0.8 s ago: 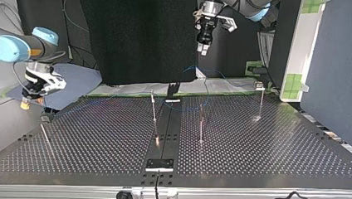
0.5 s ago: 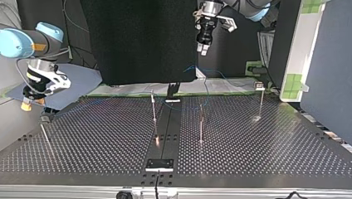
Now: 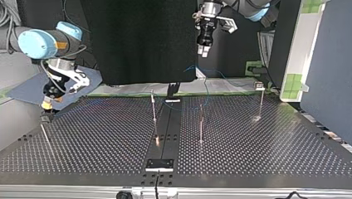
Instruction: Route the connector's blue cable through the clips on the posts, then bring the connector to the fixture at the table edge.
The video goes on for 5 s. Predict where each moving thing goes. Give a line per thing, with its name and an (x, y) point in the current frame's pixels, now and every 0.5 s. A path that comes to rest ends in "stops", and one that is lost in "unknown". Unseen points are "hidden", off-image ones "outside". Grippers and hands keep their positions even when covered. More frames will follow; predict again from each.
robot's left gripper: (203, 55) (210, 55) (211, 55) (210, 55) (207, 56) (215, 54) (222, 53) stops
robot's right gripper: (53, 102) (85, 101) (106, 93) (123, 89) (147, 77) (161, 63) (167, 55) stops

